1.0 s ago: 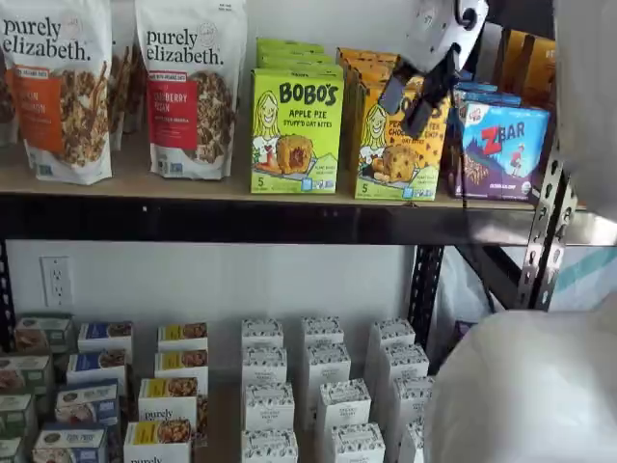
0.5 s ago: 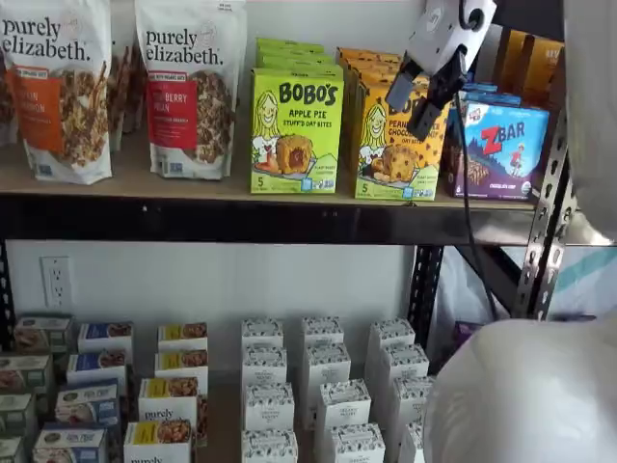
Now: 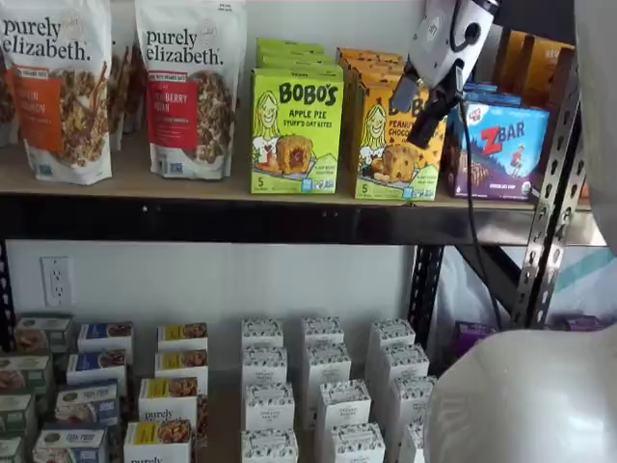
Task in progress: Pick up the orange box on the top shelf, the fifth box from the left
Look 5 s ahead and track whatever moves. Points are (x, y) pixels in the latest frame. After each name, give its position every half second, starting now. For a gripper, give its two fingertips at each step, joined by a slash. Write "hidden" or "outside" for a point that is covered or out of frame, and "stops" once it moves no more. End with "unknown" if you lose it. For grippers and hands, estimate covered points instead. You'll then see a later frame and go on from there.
robot gripper: (398, 109)/(416, 145) (404, 85)/(421, 124) (404, 72)/(420, 107) (398, 67)/(417, 94) (393, 68)/(411, 96) (391, 69)/(408, 100) (392, 73)/(409, 102) (392, 77)/(409, 108) (387, 88)/(404, 118) (387, 95)/(403, 126) (387, 97)/(401, 127)

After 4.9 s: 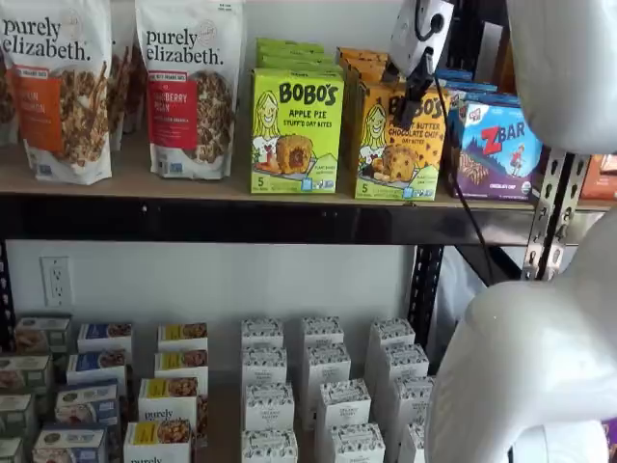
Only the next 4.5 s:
orange Bobo's oat bites box: (400, 141) (400, 141) (400, 141) (400, 141) (400, 141) (400, 141) (399, 140) (400, 139) (405, 139) (416, 152)
robot gripper: (387, 95)/(402, 126) (388, 101)/(399, 128) (388, 102)/(399, 129) (388, 104)/(397, 129) (388, 107)/(395, 128) (389, 107)/(394, 128) (389, 106)/(393, 127) (389, 104)/(393, 125) (394, 101)/(399, 122) (404, 112)/(411, 135)

